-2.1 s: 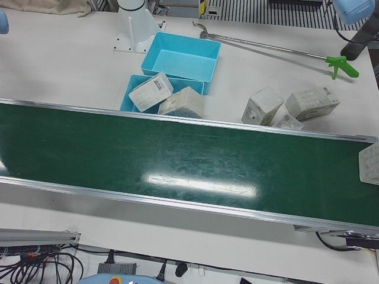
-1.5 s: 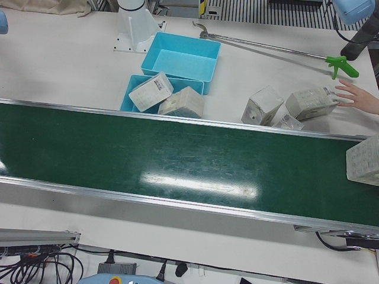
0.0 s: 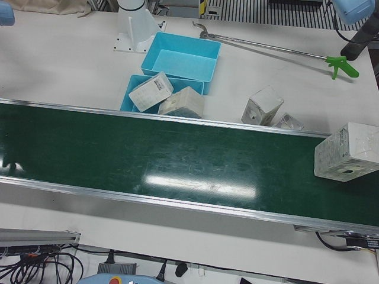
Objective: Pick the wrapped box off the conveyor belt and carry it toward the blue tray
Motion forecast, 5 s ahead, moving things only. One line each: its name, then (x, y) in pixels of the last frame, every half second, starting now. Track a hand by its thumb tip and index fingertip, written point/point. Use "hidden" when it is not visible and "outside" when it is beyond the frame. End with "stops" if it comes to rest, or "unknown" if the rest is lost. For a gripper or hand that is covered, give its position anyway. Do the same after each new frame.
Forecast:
large wrapped white box: (351, 153) (339, 151) (327, 149) (315, 148) (304, 147) (291, 145) (279, 144) (267, 142) (256, 141) (245, 140) (233, 139)

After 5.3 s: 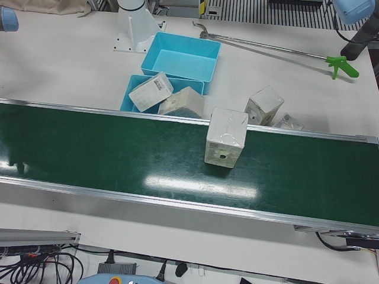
large wrapped white box: (226, 138) (215, 137) (204, 136) (191, 134) (179, 133) (166, 132) (156, 130) (146, 129) (134, 128) (124, 127) (115, 126)

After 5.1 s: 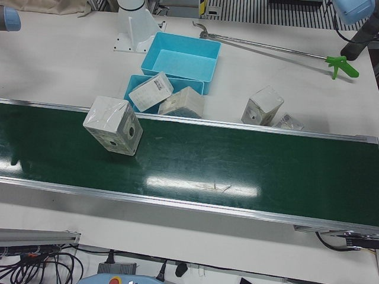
large wrapped white box: (114, 126) (103, 125) (91, 123) (78, 122) (69, 121) (63, 120) (58, 120) (55, 118) (71, 100) (86, 82) (107, 85)
black and white robot hand: outside outside outside (35, 93)/(22, 130) (45, 90)/(26, 140) (47, 93)/(36, 138) (50, 96)/(46, 136) (54, 97)/(56, 131) (70, 76)/(69, 106) (87, 55)/(81, 82) (105, 50)/(101, 77)

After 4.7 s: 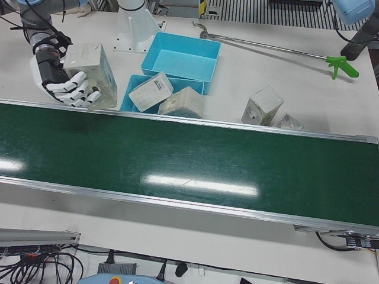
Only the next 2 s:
large wrapped white box: (91, 77) (114, 88) (138, 100) (149, 107) (149, 109)
black and white robot hand: (92, 49)/(85, 74) (111, 50)/(107, 79) (131, 52)/(130, 84) (126, 49)/(121, 74) (111, 46)/(101, 61)

